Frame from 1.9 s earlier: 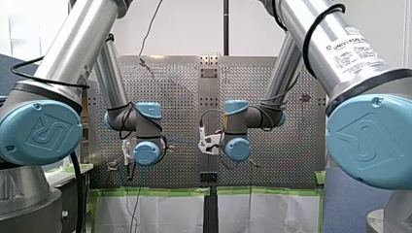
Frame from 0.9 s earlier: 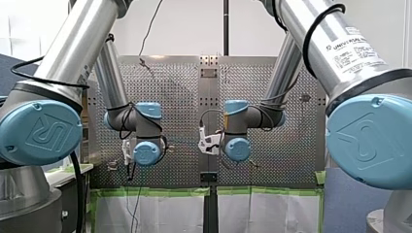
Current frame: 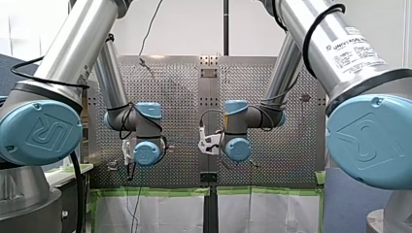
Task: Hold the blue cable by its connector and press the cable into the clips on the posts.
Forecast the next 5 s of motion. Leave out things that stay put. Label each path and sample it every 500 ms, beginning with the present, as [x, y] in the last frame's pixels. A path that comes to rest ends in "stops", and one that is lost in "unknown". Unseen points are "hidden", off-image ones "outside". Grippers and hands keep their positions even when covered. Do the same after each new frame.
blue cable: [153, 166] [153, 166] [152, 167] [152, 171] [151, 174] [151, 177] [147, 167] [144, 157] [139, 144] [133, 136] [129, 130]
robot's left gripper: [162, 142] [162, 142] [161, 146] [158, 157] [157, 157] [157, 157] [164, 144] [157, 131] [151, 109] [148, 84] [137, 68]
robot's right gripper: [219, 138] [219, 138] [218, 139] [218, 158] [218, 159] [218, 159] [213, 141] [206, 108] [203, 81] [200, 89] [192, 79]

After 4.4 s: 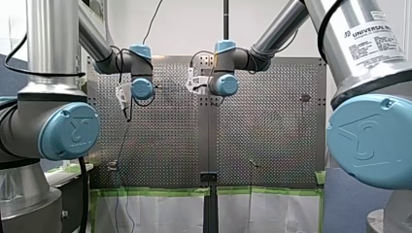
blue cable: [134, 137] [131, 131] [120, 127] [124, 129] [124, 130] [124, 132] [124, 132] [126, 133] stops
robot's left gripper: [149, 89] [139, 70] [130, 62] [130, 58] [129, 61] [130, 64] [129, 62] [132, 64] [130, 62] [133, 65] [133, 68]
robot's right gripper: [201, 88] [194, 81] [185, 69] [184, 63] [184, 63] [186, 64] [188, 64] [189, 68] [192, 66] [196, 68] [195, 72]

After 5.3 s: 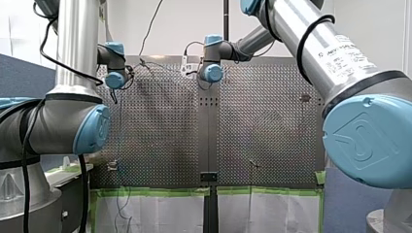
robot's left gripper: [130, 71] [129, 75] [132, 81] [132, 77] [132, 63] [137, 62] [137, 61] [138, 61] [146, 59] [154, 58] [167, 68]

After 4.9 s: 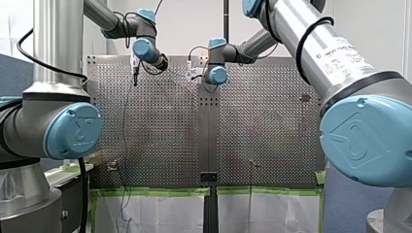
robot's left gripper: [164, 64] [161, 70] [154, 66] [155, 63] [156, 63] [154, 62] [156, 62] [158, 63] stops

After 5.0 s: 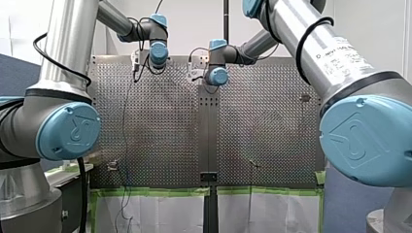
blue cable: [135, 131] [136, 131] [136, 131] [136, 132] [136, 132] [138, 133] [140, 134] [141, 134] [142, 133] [147, 132] [157, 131]
robot's left gripper: [159, 64] [157, 64] [158, 64] [159, 66] [162, 78] [167, 97] [168, 105] [176, 122] [184, 133] [193, 149] [209, 157]
robot's right gripper: [200, 79] [201, 82] [201, 82] [200, 82] [206, 97] [210, 110] [215, 120] [224, 133] [234, 142] [249, 150] [265, 174]

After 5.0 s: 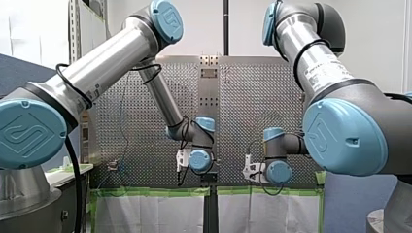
blue cable: [157, 131] [164, 132] [170, 132] [173, 133] [175, 131] [178, 130] stops
robot's left gripper: [209, 157] [218, 168] [224, 170] [234, 177] [240, 177] [243, 170] [244, 174] [246, 170] [243, 167] [240, 165] [239, 164]
robot's right gripper: [265, 174] [276, 178] [290, 174] [292, 170] [296, 176] [298, 174] [298, 174] [300, 168] [299, 167] [297, 165] [294, 166]

